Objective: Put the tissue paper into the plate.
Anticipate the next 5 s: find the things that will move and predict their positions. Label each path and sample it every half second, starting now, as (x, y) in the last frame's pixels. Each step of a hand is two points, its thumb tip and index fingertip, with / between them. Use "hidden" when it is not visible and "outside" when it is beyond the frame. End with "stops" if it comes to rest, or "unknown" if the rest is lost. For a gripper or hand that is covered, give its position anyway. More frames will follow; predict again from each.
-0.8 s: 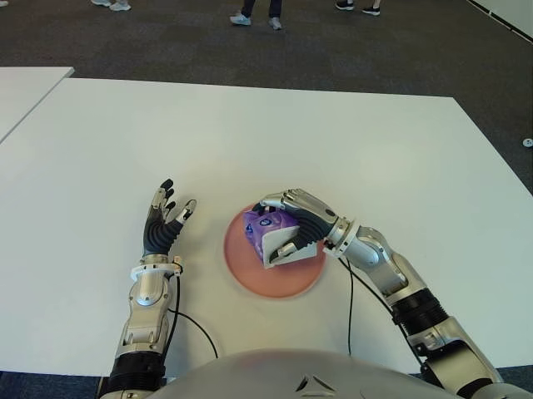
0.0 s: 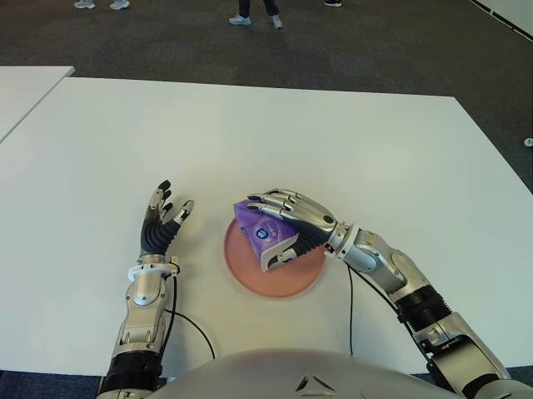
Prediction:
left robot hand: (191, 203)/(167, 182) (191, 202)/(167, 182) (191, 202)/(167, 182) (192, 200)/(168, 180) (192, 198)/(170, 177) (193, 196)/(170, 176) (193, 194)/(170, 174) (194, 192)/(170, 171) (193, 188)/(170, 168) stops
right robot hand: (270, 263)/(248, 205) (270, 265)/(248, 209) (282, 237)/(258, 176) (315, 176)/(303, 107) (356, 107)/(360, 31) (389, 94)/(411, 32) (396, 109)/(429, 65) (355, 140)/(384, 106) (328, 176)/(349, 153) (320, 189)/(339, 165) (320, 192)/(339, 168)

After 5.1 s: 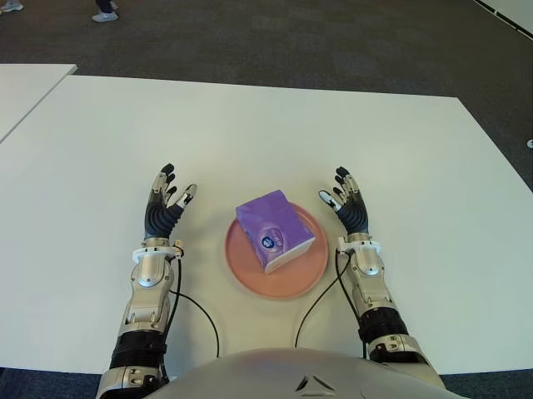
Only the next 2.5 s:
left robot hand: (194, 187)/(171, 165) (196, 187)/(173, 165) (201, 187)/(179, 165) (206, 189)/(187, 166) (210, 191)/(192, 166) (211, 191)/(192, 166)

